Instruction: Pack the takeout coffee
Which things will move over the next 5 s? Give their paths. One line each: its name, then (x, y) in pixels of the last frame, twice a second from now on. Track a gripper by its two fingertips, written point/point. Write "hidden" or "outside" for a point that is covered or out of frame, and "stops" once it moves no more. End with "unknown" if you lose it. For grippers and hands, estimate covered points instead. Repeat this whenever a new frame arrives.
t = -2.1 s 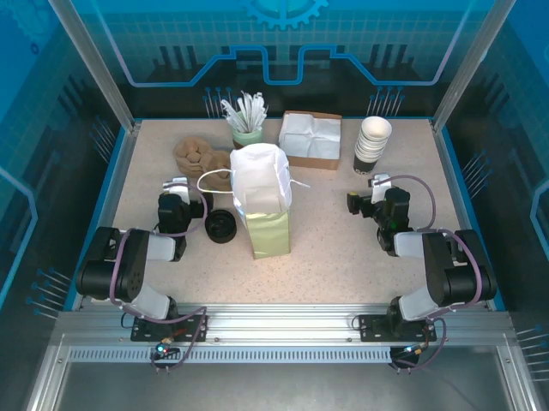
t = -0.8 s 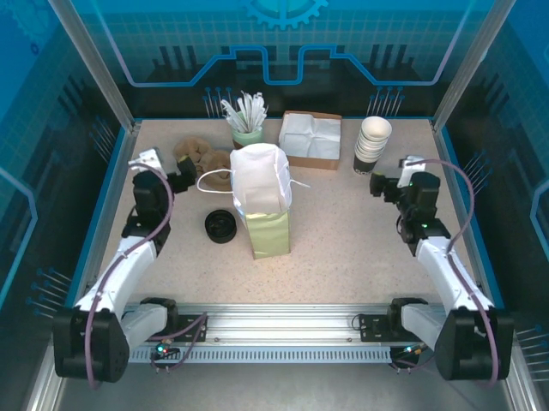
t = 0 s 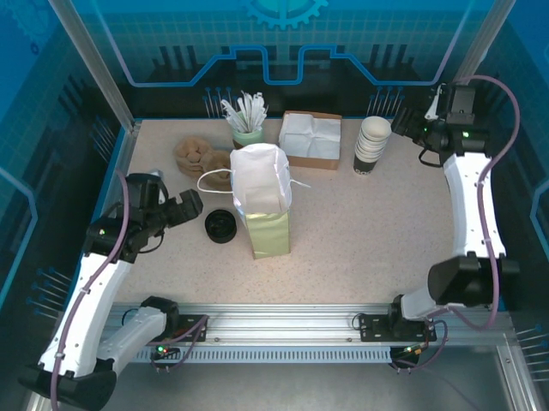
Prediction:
green paper bag with white handles: (262, 199) (263, 198) (273, 194) (280, 186) (284, 180) (285, 178) (285, 178) (285, 178) (285, 178) (289, 176) (295, 172)
green paper cup: (374, 135) (374, 135) (374, 135) (374, 135) (374, 135) (375, 131) (377, 120) (386, 112) (375, 167) (352, 214) (330, 229)
robot's left gripper: (162, 213)/(194, 201) (215, 241)/(242, 236) (232, 233)/(257, 227) (240, 231)/(265, 224) (248, 220)/(272, 214) (243, 211)/(270, 204) (230, 202)/(259, 197) (212, 201)/(241, 194) (212, 203)/(241, 196) (239, 208)/(263, 202) (270, 213)/(292, 207)
robot's right gripper: (399, 123)/(423, 134) (391, 123)/(408, 130) (385, 123)/(398, 128) (387, 126)/(397, 129) (387, 129)/(394, 131) (390, 125)/(392, 126) (393, 114)/(393, 114) (409, 96)/(409, 96) (401, 159)/(401, 159) (357, 236)/(357, 236) (335, 238)/(335, 238)

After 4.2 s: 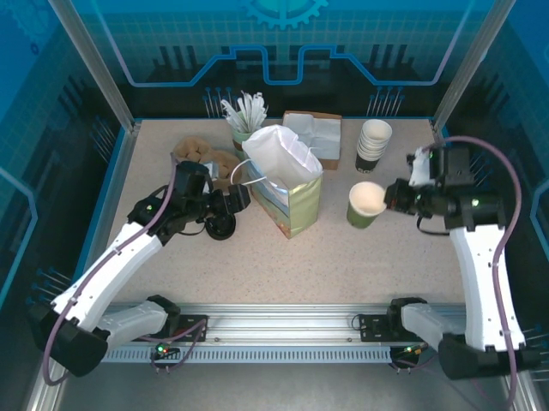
green paper bag with white handles: (285, 178) (291, 174) (298, 170) (302, 167) stops
green paper cup: (365, 205) (343, 220) (321, 235) (302, 247) (292, 243) (284, 242) stops
robot's left gripper: (218, 204)/(245, 197) (253, 210)/(276, 203) (279, 205)/(300, 200) (273, 203)/(296, 196) (212, 212)/(237, 201) (194, 224)/(219, 215) (196, 222)/(219, 215) (199, 214)/(217, 211) (203, 217)/(217, 215) (204, 218)/(213, 217) (205, 218)/(210, 217)
robot's right gripper: (387, 196)/(387, 196) (346, 242)/(346, 242) (331, 239)/(331, 239) (320, 240)/(320, 240) (310, 235)/(310, 235) (299, 234)/(301, 234) (301, 229)/(315, 229) (311, 217)/(326, 216) (318, 215)/(333, 213) (321, 217)/(336, 215) (326, 218)/(341, 216)

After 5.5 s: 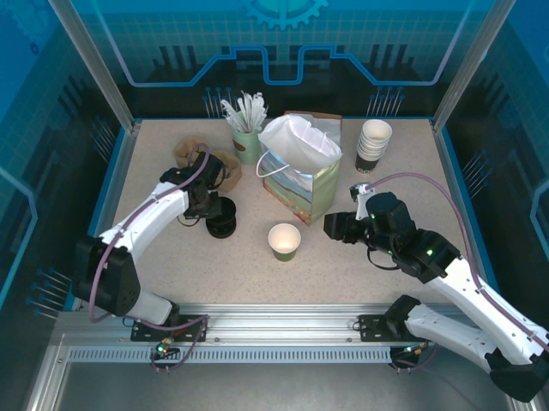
black plastic lid: (220, 212) (238, 212) (256, 223) (266, 223) (275, 224) (284, 224) (307, 230) (323, 238) stops
robot's left gripper: (204, 212)/(208, 212) (219, 211)/(223, 211) (239, 221)/(243, 221) (254, 221)/(258, 222) (260, 221)/(264, 222) (263, 219)/(270, 221) (271, 202)/(290, 213) (299, 220)/(306, 245) (313, 233)/(314, 255) (312, 232)/(312, 253) (314, 236)/(313, 248)
robot's right gripper: (326, 218)/(341, 217) (308, 212)/(323, 210) (283, 224)/(299, 222) (279, 223)/(296, 222) (285, 223)/(297, 224) (293, 222)/(296, 222) (319, 227)/(321, 227) (336, 240)/(337, 240) stops

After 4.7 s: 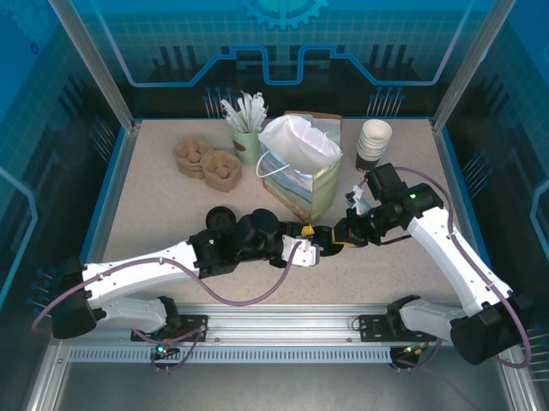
black plastic lid: (326, 241) (324, 237) (323, 233) (321, 229) (299, 222) (290, 225) (286, 230) (287, 233) (288, 235) stops
robot's left gripper: (312, 233)/(312, 250) (315, 238)/(314, 248) (315, 240)/(315, 243) (308, 231)/(308, 233) (286, 227)/(287, 228) (279, 224)/(280, 225) (274, 230)/(275, 229) (272, 233)/(274, 232) (271, 237)/(275, 234) (271, 238)/(275, 236) (267, 242)/(277, 237)
robot's right gripper: (334, 241)/(335, 242) (336, 240)/(337, 240) (332, 238)/(341, 241) (343, 226)/(355, 230) (339, 221)/(350, 226) (328, 227)/(336, 232) (317, 232)/(326, 237) (307, 231)/(316, 236) (303, 233)/(313, 238) (300, 236)/(311, 241) (298, 235)/(309, 240)

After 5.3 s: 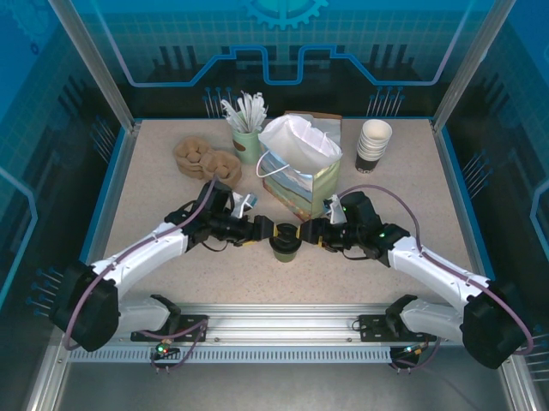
robot's left gripper: (261, 238)/(276, 234) (254, 229)/(271, 226) (262, 242)/(280, 242) (261, 239)/(277, 238) (264, 237)/(278, 236) (266, 237)/(278, 235) (269, 236)/(278, 234) (270, 235)/(278, 234) (270, 236)/(278, 235) (270, 236)/(278, 235) (265, 235)/(277, 234)

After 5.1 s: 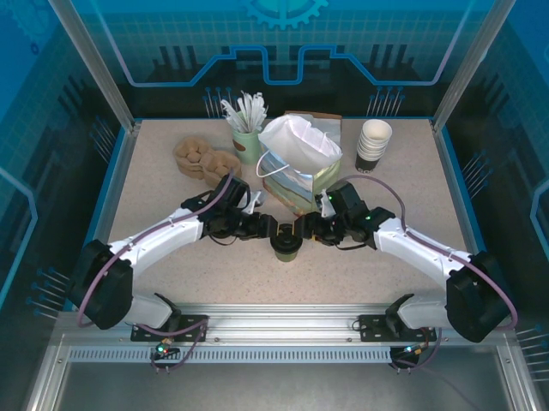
green paper cup: (286, 243) (279, 243) (273, 243) (267, 243) (262, 242) (257, 241) stops
black plastic lid: (286, 238) (279, 238) (272, 237) (267, 237) (261, 236) (256, 235) stops
robot's left gripper: (265, 234)/(277, 233) (256, 225)/(270, 223) (245, 223)/(260, 220) (238, 222)/(253, 219) (233, 221)/(249, 219) (221, 209)/(239, 205) (195, 183)/(210, 171) (195, 177)/(206, 165) (199, 171)/(208, 160) (201, 172)/(209, 162) (207, 171)/(214, 163)
robot's right gripper: (294, 232)/(307, 236) (291, 235)/(304, 239) (283, 239)/(295, 242) (266, 235)/(277, 238) (260, 232)/(274, 234) (268, 223)/(284, 223) (302, 207)/(318, 207) (330, 206)/(343, 209) stops

